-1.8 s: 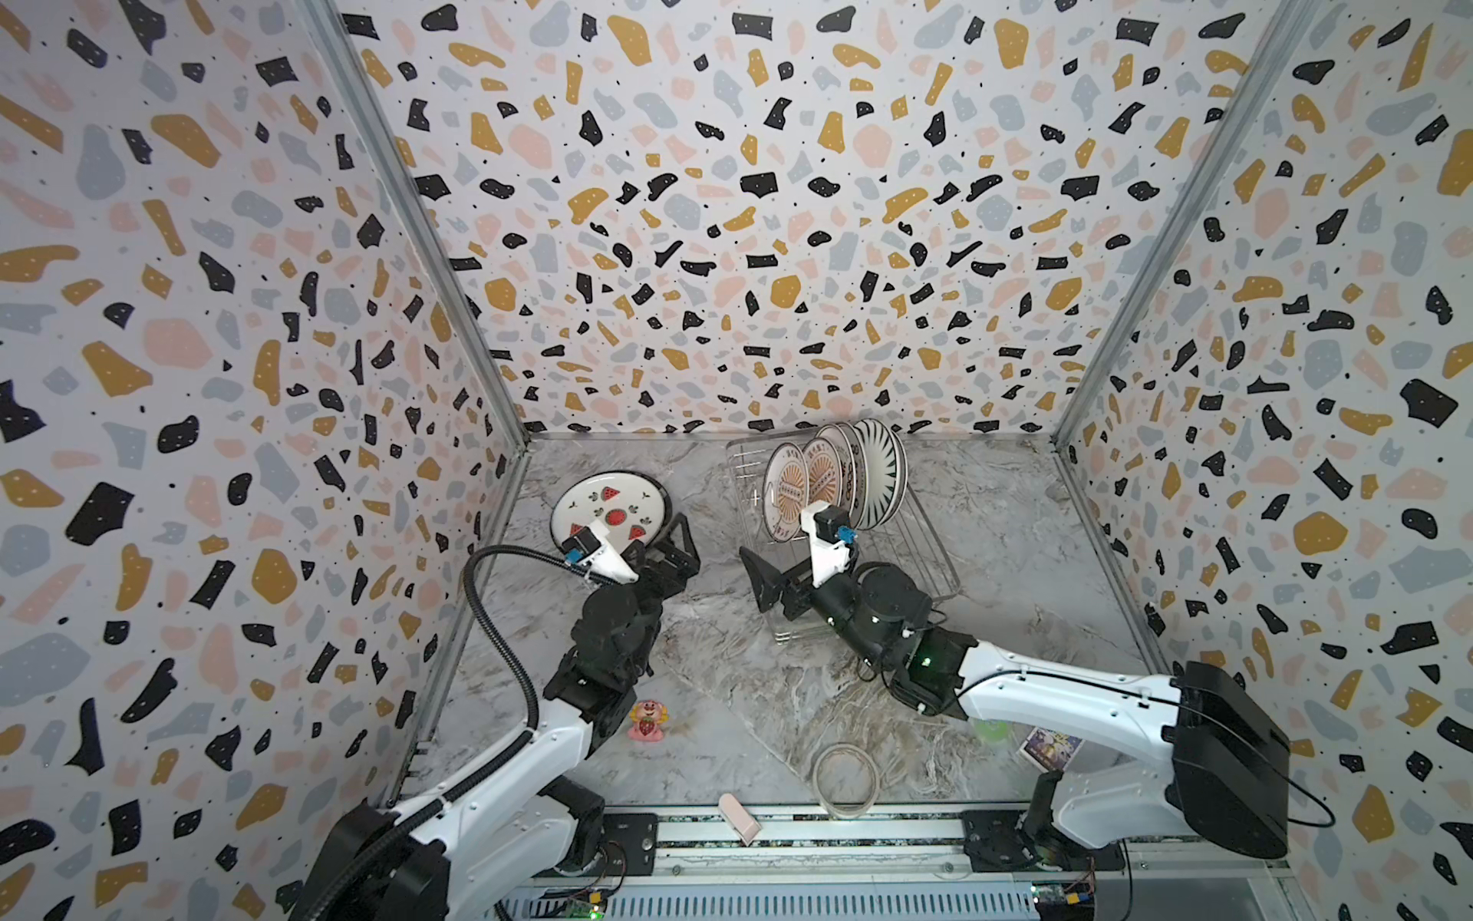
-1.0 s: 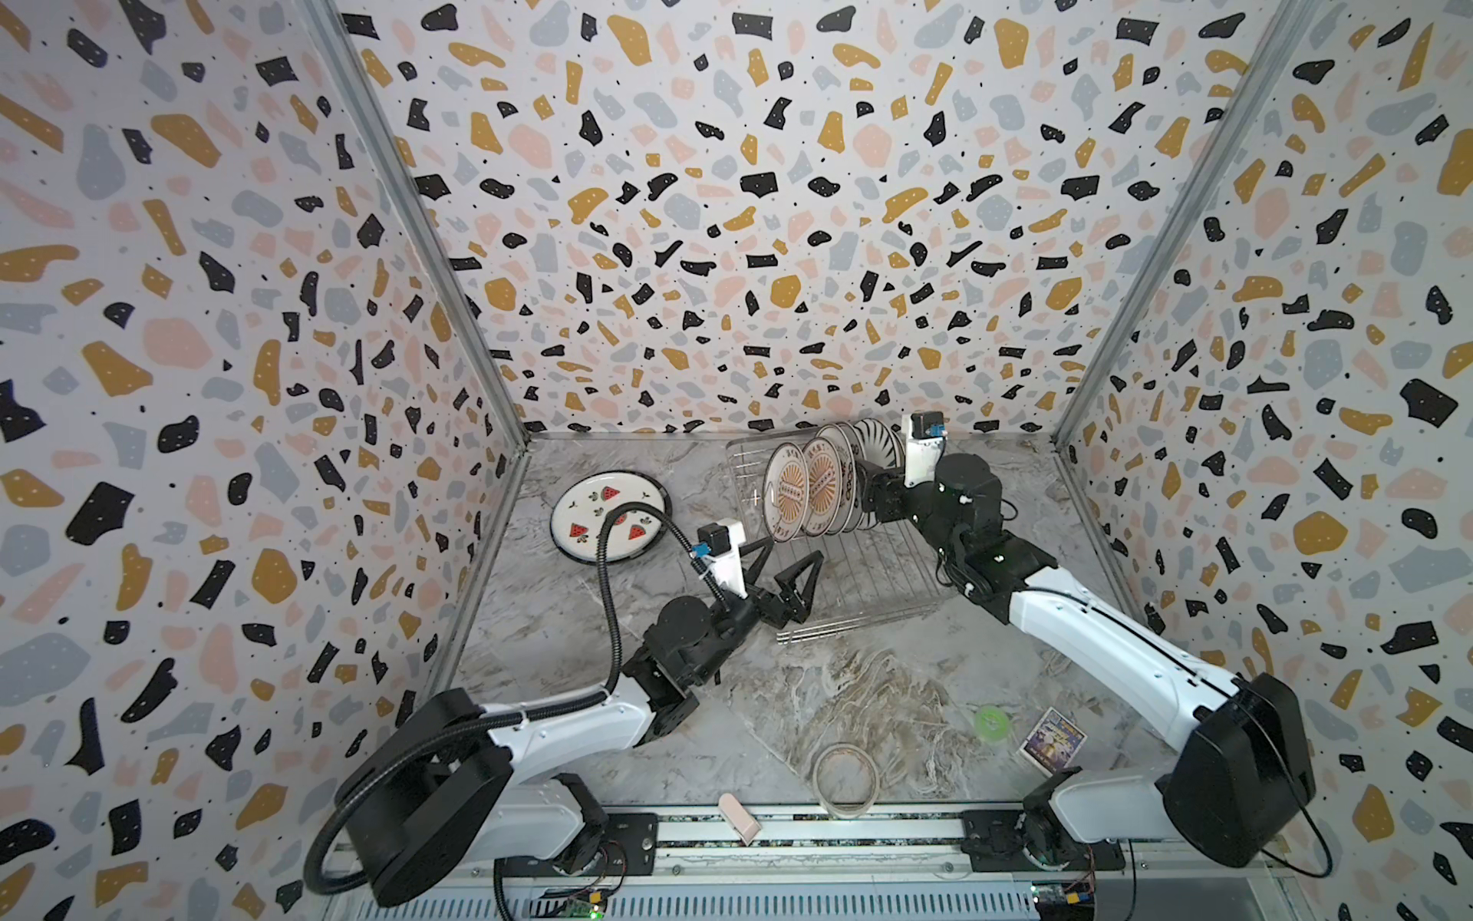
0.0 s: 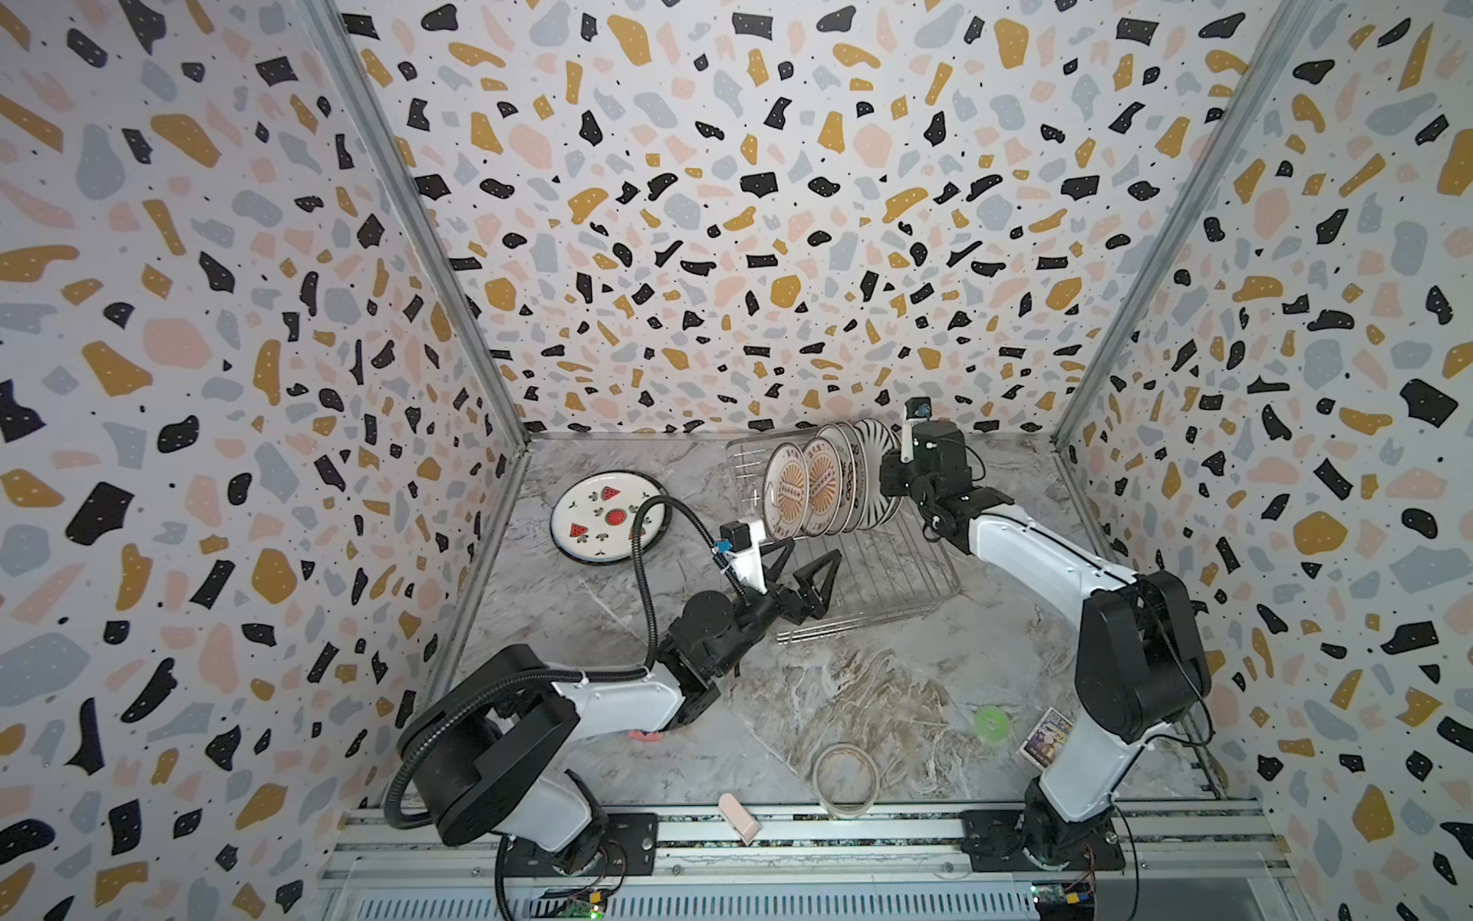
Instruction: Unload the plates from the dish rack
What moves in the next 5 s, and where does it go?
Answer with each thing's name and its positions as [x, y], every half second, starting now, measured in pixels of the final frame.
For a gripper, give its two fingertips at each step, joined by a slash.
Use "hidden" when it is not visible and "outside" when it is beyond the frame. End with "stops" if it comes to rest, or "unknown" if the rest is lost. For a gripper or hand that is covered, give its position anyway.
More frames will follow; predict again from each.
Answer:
white plate with dark radial stripes: [877, 472] [877, 472] [875, 472] [873, 473] [871, 476] [877, 486] [884, 493] [889, 498] [889, 511] [885, 529] [881, 548]
robot's left gripper: [795, 540]/[840, 555] [795, 540]/[839, 554] [792, 538]/[836, 551] [788, 540]/[833, 552] [783, 539]/[827, 550] [778, 542]/[823, 553] [777, 540]/[822, 551] [769, 543]/[814, 554] [760, 544]/[806, 553] [728, 547]/[775, 562] [734, 556]/[779, 572]
robot's right gripper: [887, 456]/[904, 455] [879, 460]/[893, 459] [876, 463]/[890, 462] [873, 463]/[882, 462] [877, 468]/[884, 467] [888, 482]/[896, 481] [905, 489]/[914, 488] [907, 502]/[917, 501] [923, 519]/[933, 518] [915, 534]/[923, 533] [915, 528]/[921, 527]

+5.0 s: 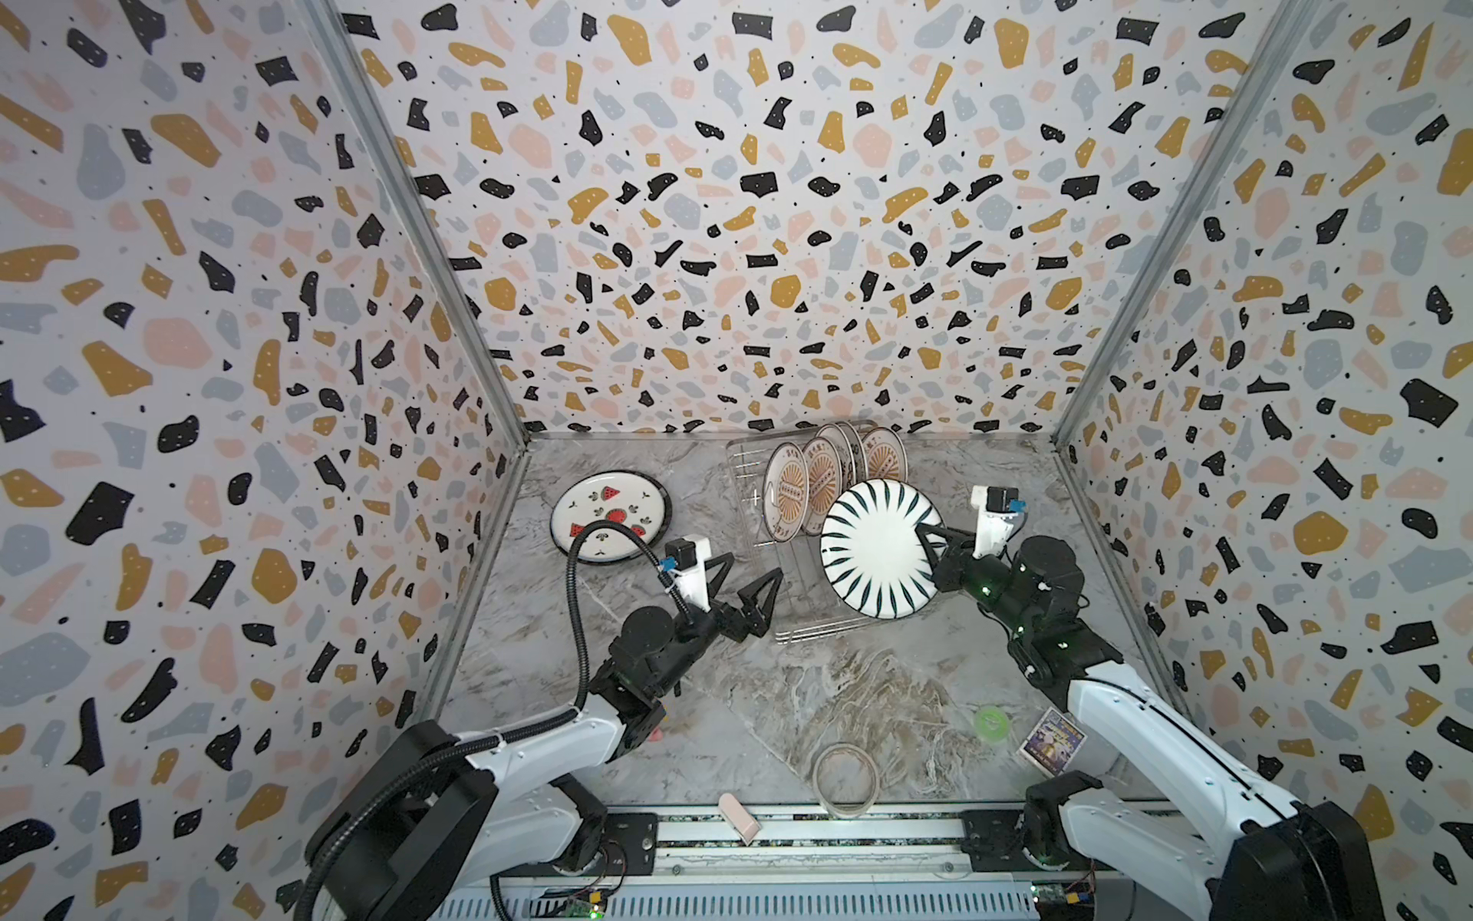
white plate with dark radial stripes: [881, 548] [858, 565] [843, 579] [832, 583] [822, 581] [812, 579] [777, 570] [726, 556] [674, 542] [642, 535] [623, 533]
robot's left gripper: [734, 556]/[779, 572] [750, 560]/[782, 573] [790, 567]/[800, 572] [795, 569]/[797, 570] [788, 567]/[791, 567] [778, 564]/[780, 563] [727, 554]/[729, 553] [670, 552]/[672, 549] [628, 549]/[629, 546] [593, 565]/[594, 560] [582, 560]/[583, 555]
robot's right gripper: [915, 528]/[921, 527] [895, 539]/[897, 538] [873, 551]/[875, 549] [871, 553]/[873, 551] [858, 552]/[864, 548] [842, 555]/[861, 540] [829, 556]/[867, 535] [789, 567]/[837, 542] [732, 553]/[779, 520] [690, 543]/[736, 511] [666, 544]/[710, 512]

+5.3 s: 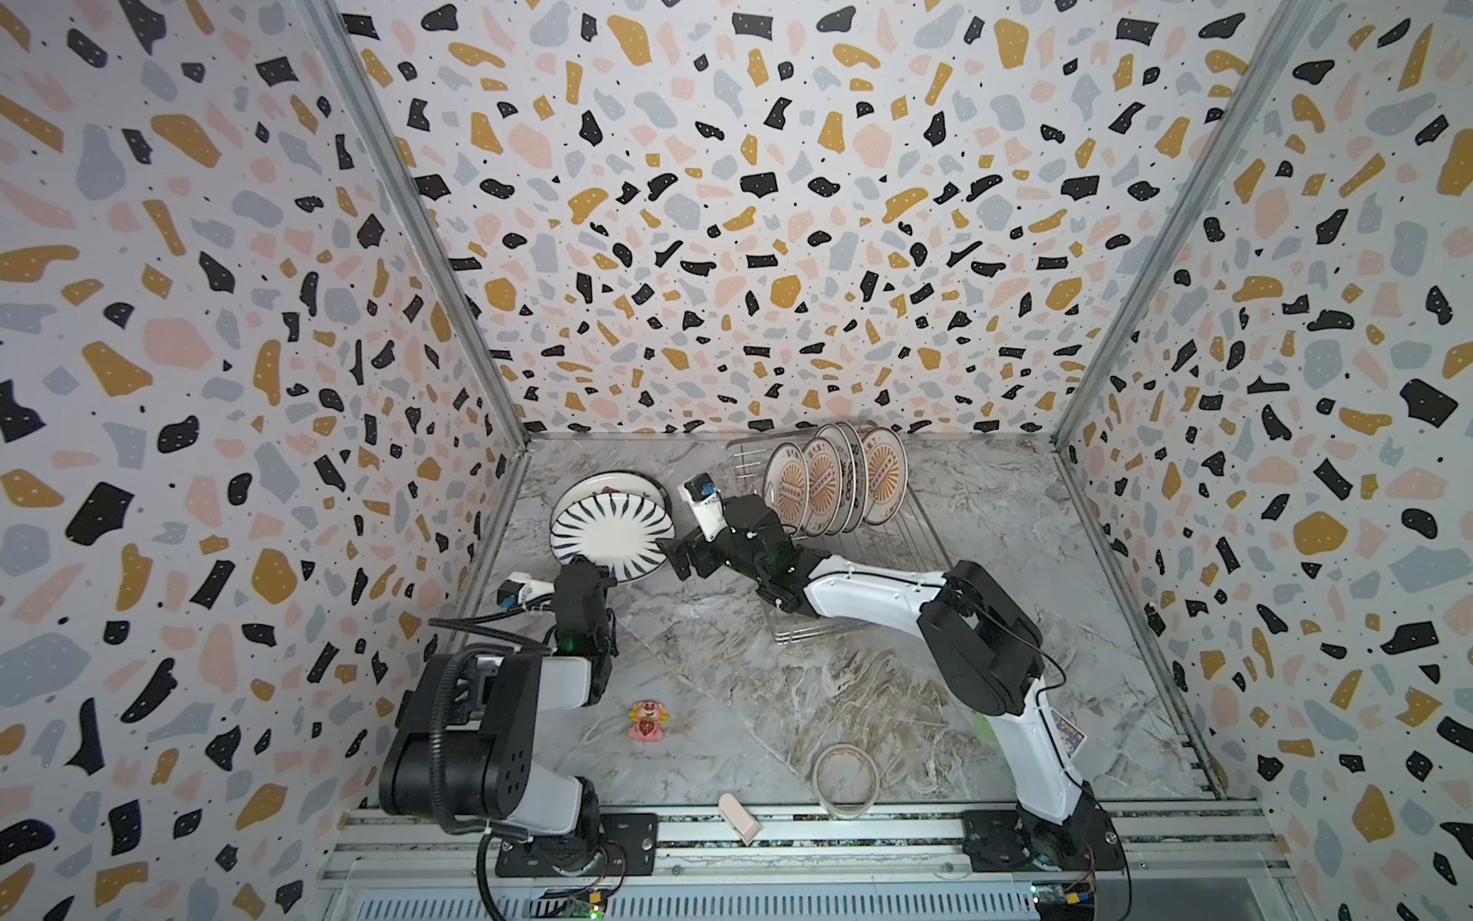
robot's left gripper: [578, 562]/[579, 557] [578, 559]/[578, 553] [574, 551]/[575, 545] [578, 540]/[578, 534] [578, 535]/[578, 530] [578, 543]/[579, 534] [575, 549]/[576, 535] [572, 550]/[574, 533] [572, 550]/[574, 530] stops

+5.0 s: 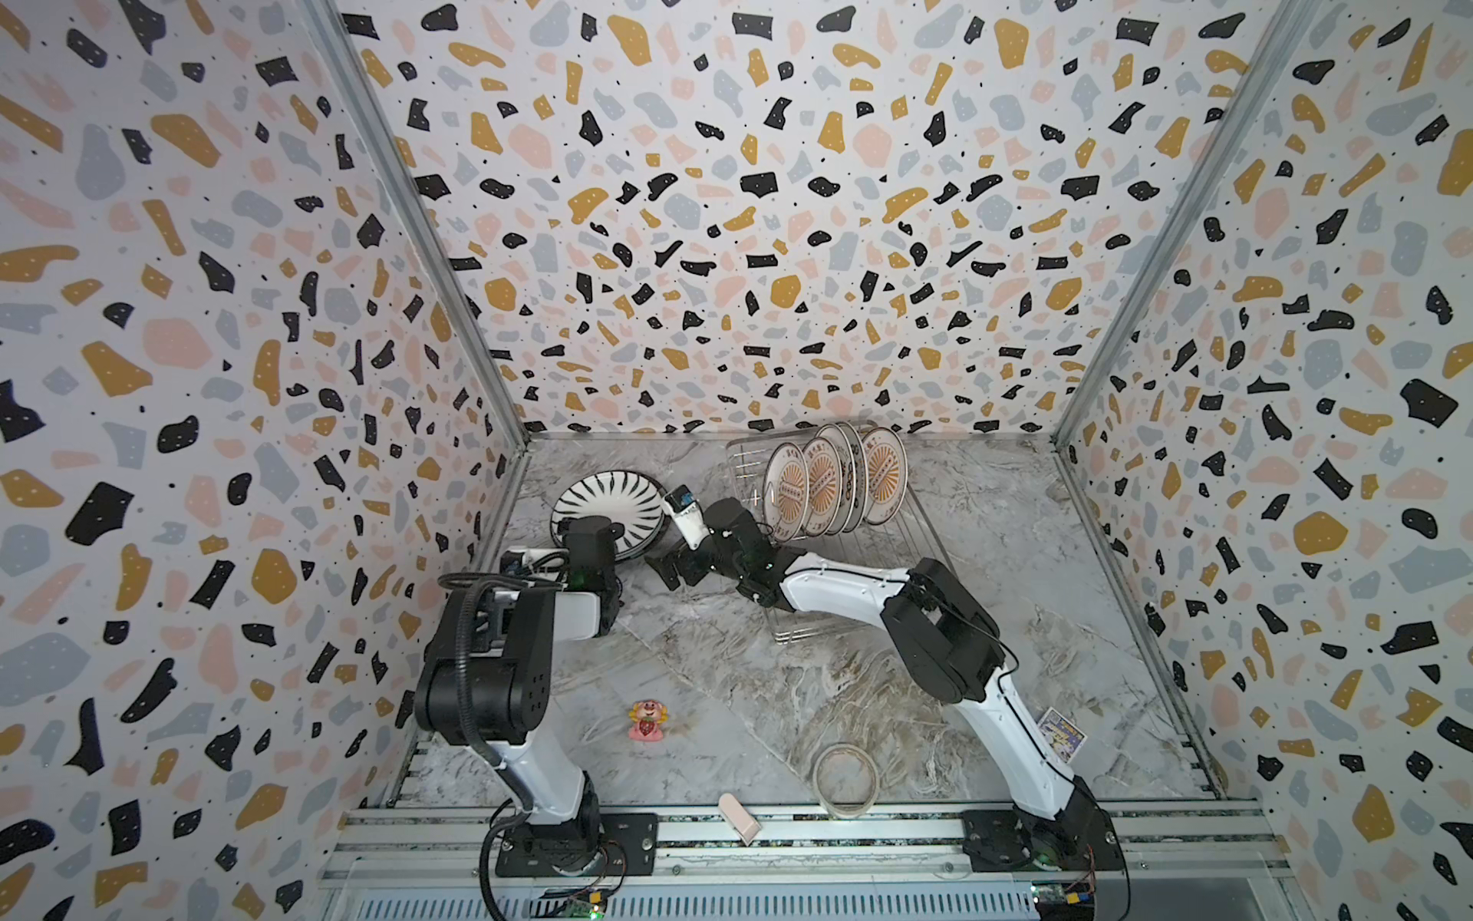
robot's left gripper: [564, 560]/[569, 519] [556, 550]/[565, 500] [621, 536]/[649, 503] [716, 553]/[756, 553] [756, 558]/[796, 567] [764, 558]/[804, 567] stops
robot's right gripper: [643, 559]/[682, 525] [638, 571]/[684, 528] [715, 565]/[774, 537] [848, 529]/[906, 516] [845, 490]/[874, 485] [837, 470]/[853, 467] stops

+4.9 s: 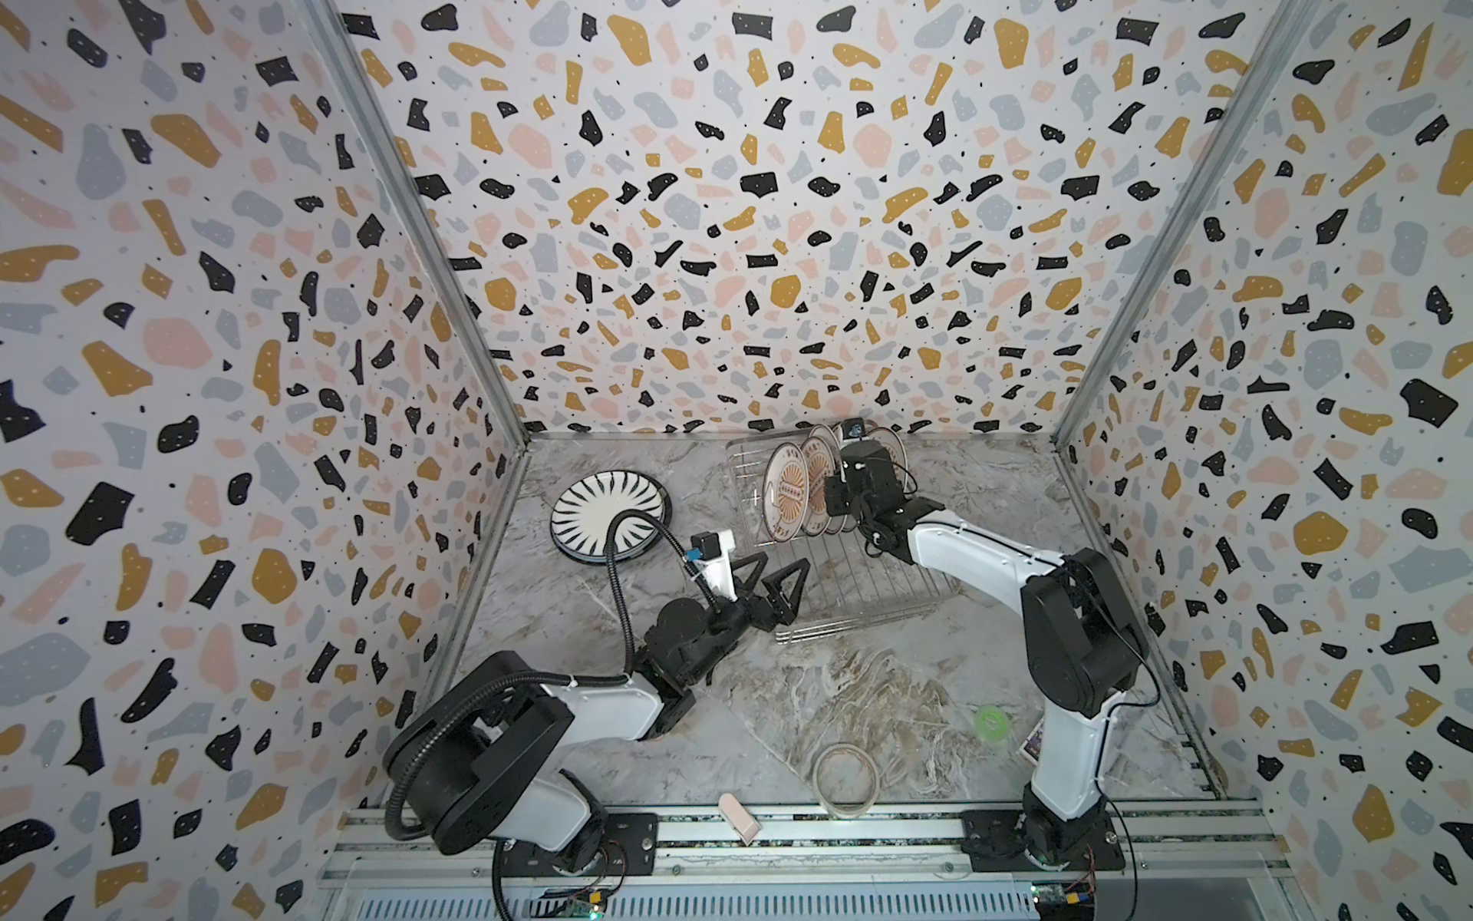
white plate with red characters: [831, 477] [838, 479] [838, 477] [847, 454] [868, 457] [881, 473] [879, 506] [855, 535] [831, 565] stops
robot's left gripper: [768, 555]/[808, 564] [763, 550]/[804, 558] [756, 550]/[797, 556] [753, 549]/[795, 554] [746, 548]/[789, 552] [742, 550]/[787, 555] [743, 546]/[787, 563] [759, 567]/[791, 586] [772, 575]/[786, 582] stops
robot's right gripper: [839, 475]/[850, 473] [852, 477]/[857, 477] [855, 476]/[860, 476] [868, 452]/[873, 452] [889, 452]/[895, 452] [922, 476]/[927, 476] [917, 519]/[922, 518] [884, 543]/[887, 542] [872, 562]/[874, 560] stops

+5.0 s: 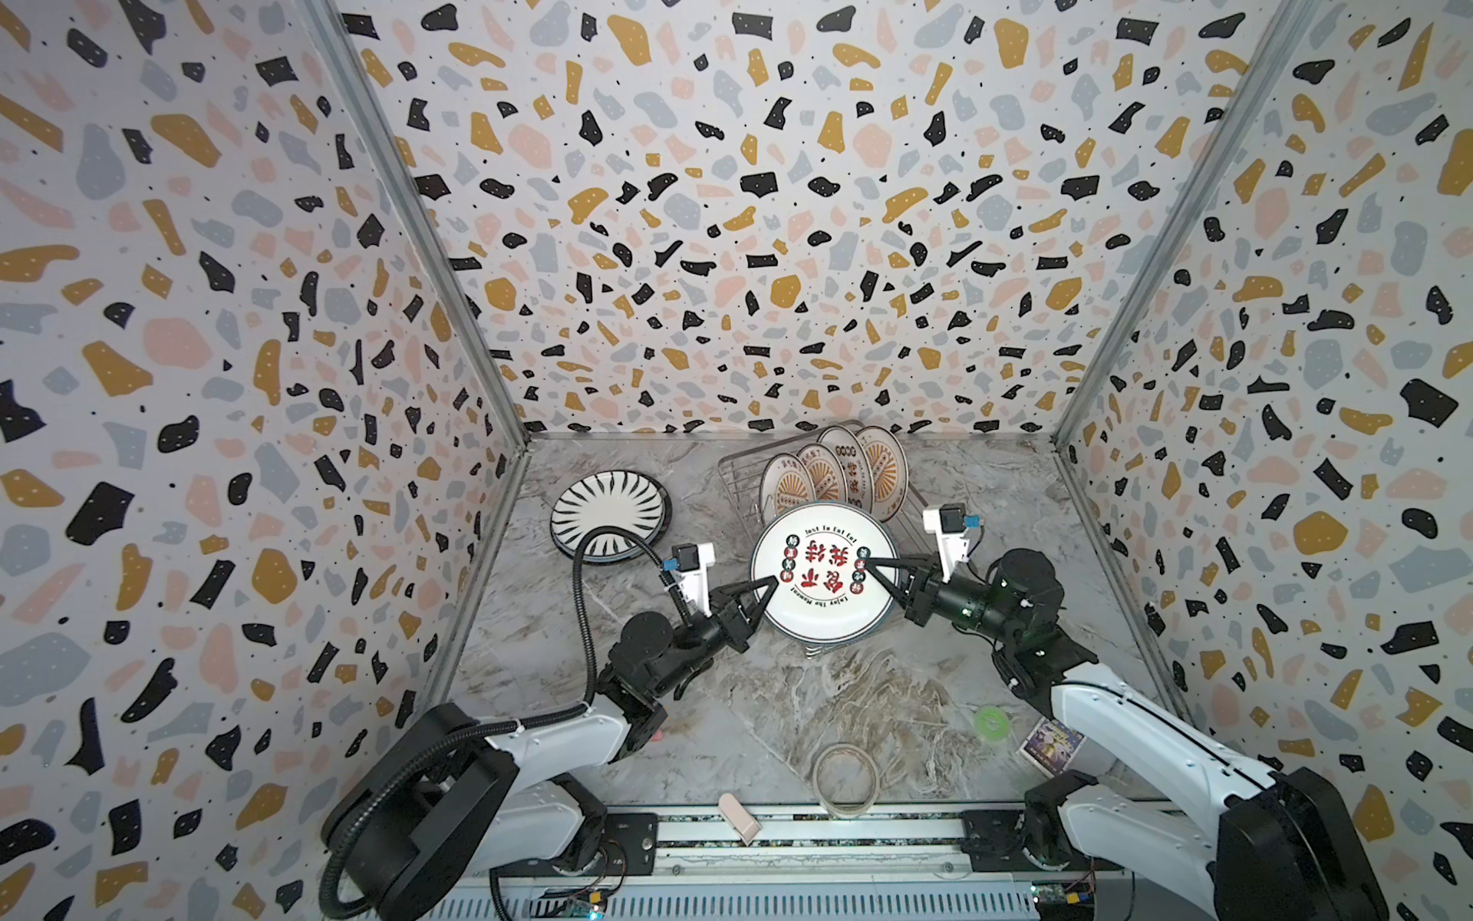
white plate with red characters: [822, 571] [821, 571] [806, 563] [771, 550] [731, 559] [690, 568] [675, 584] [678, 604] stops
robot's left gripper: [775, 581]/[776, 581] [774, 581]/[775, 582] [765, 576]/[767, 576] [723, 568]/[725, 568] [667, 571]/[669, 571] [641, 598]/[643, 597] [644, 622]/[645, 620] [648, 643]/[649, 641] [651, 639]/[652, 636] [652, 642]/[657, 632] [645, 636]/[656, 613]
robot's right gripper: [866, 564]/[868, 562] [859, 569]/[875, 554] [860, 566]/[890, 551] [852, 571]/[887, 551] [807, 571]/[849, 538] [755, 581]/[796, 539] [725, 595]/[764, 550] [712, 602]/[752, 557] stops

